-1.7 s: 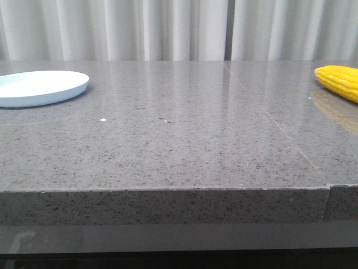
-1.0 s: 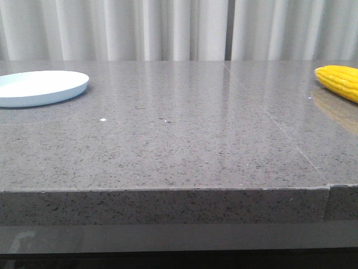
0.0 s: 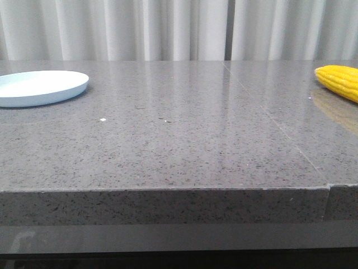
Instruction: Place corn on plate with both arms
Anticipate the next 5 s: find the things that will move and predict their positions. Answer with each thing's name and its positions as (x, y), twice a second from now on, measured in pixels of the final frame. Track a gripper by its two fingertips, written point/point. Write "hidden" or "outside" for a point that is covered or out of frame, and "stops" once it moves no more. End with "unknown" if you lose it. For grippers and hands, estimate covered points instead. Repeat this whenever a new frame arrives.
light blue plate: (38, 89) (38, 89) (38, 89) (38, 89) (38, 89) (38, 88) (47, 83) (93, 68) (167, 81) (168, 89) (168, 97)
robot's left gripper: outside outside outside outside outside outside outside (56, 40)/(56, 40) (121, 63)/(121, 63) (111, 77)/(129, 72) outside

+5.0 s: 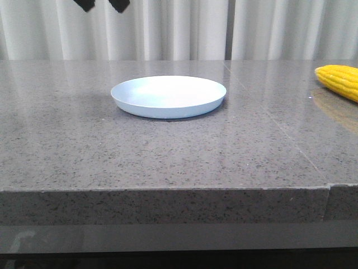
yellow corn cob: (345, 83) (345, 83) (345, 83) (345, 83) (345, 83) (345, 83) (329, 59) (249, 20) (191, 65) (180, 83) (177, 86)
robot's right gripper: outside outside outside outside (352, 59)/outside (337, 85)/outside (338, 65)/outside (237, 13)/(262, 13) (173, 68)/(197, 71) (165, 70)/(199, 74) outside

